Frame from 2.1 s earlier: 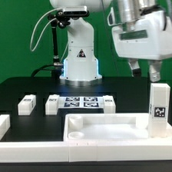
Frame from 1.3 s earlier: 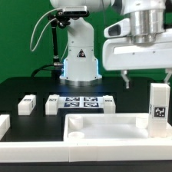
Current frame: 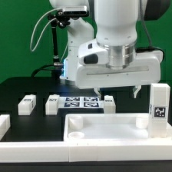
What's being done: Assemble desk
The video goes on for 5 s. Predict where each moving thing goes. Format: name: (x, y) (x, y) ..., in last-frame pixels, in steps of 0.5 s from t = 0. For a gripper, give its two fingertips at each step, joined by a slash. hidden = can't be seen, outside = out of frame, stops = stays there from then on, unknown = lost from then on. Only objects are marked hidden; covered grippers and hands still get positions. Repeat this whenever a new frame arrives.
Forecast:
white desk leg: (109, 105) (109, 105) (110, 105) (110, 105) (111, 105) (111, 105) (103, 97) (95, 89) (87, 81) (84, 82) (85, 83)
gripper: (104, 99)/(130, 97) (102, 101)/(126, 99) (102, 103)/(126, 102) (102, 107)/(121, 107) (106, 107)/(116, 107) (107, 103)/(117, 103) (96, 92)/(108, 92) (94, 80)/(107, 79) (78, 72)/(92, 70) (76, 63)/(92, 63) (78, 65)/(95, 65)

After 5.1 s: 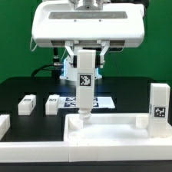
white desk leg: (86, 83) (75, 95) (76, 102) (77, 104) (76, 106) (76, 107) (76, 107) (76, 107) (77, 107) (76, 107) (73, 108)
gripper: (78, 66)/(94, 66) (67, 78)/(83, 79) (69, 85)/(84, 86) (72, 92)/(87, 92) (69, 91)/(84, 93) (60, 91)/(93, 93) (55, 88)/(90, 90) (59, 82)/(93, 81) (61, 90)/(95, 89) (68, 91)/(83, 90) (65, 91)/(74, 91)

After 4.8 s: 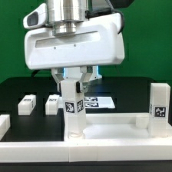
white desk leg: (74, 108) (72, 107) (70, 107) (69, 107) (68, 108) (68, 108) (68, 109) (69, 109) (69, 109) (70, 109) (73, 110)
gripper: (65, 92)/(78, 92) (66, 91)/(70, 91) (68, 91)/(72, 92) (63, 91)/(90, 92) (55, 91)/(85, 91) (52, 88)/(84, 87) (60, 92)/(92, 91) (47, 91)/(80, 90) (46, 89)/(82, 86) (53, 92)/(89, 89) (62, 97)/(86, 95)

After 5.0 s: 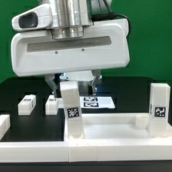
white desk leg: (73, 110) (70, 110) (68, 109) (78, 107) (79, 107) (79, 107) (79, 107) (79, 107) (78, 108) stops
gripper: (62, 97)/(86, 95) (64, 96)/(78, 96) (68, 93)/(75, 95) (87, 93)/(87, 95) (88, 93)/(90, 97) (72, 88)/(91, 91) (63, 91)/(94, 93) (72, 92)/(84, 93) (74, 93)/(77, 95) (76, 93)/(75, 96) (75, 91)/(92, 95)

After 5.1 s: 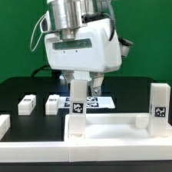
gripper: (73, 91)/(93, 95) (66, 96)/(94, 96) (73, 96)/(84, 97) (81, 96)/(83, 99) (81, 95)/(86, 99) (70, 93)/(94, 96) (59, 96)/(93, 95) (65, 97)/(81, 97) (66, 96)/(75, 97) (74, 96)/(74, 99) (71, 95)/(84, 99)

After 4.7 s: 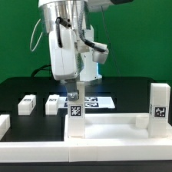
gripper: (74, 96)/(74, 99) (73, 96)/(93, 100) (62, 97)/(92, 98) (65, 98)/(84, 98) (73, 97)/(80, 99) (76, 98)/(75, 100) (66, 96)/(87, 99) (66, 98)/(98, 99) (71, 99)/(88, 100) (83, 98)/(89, 101) (88, 100)/(86, 103)

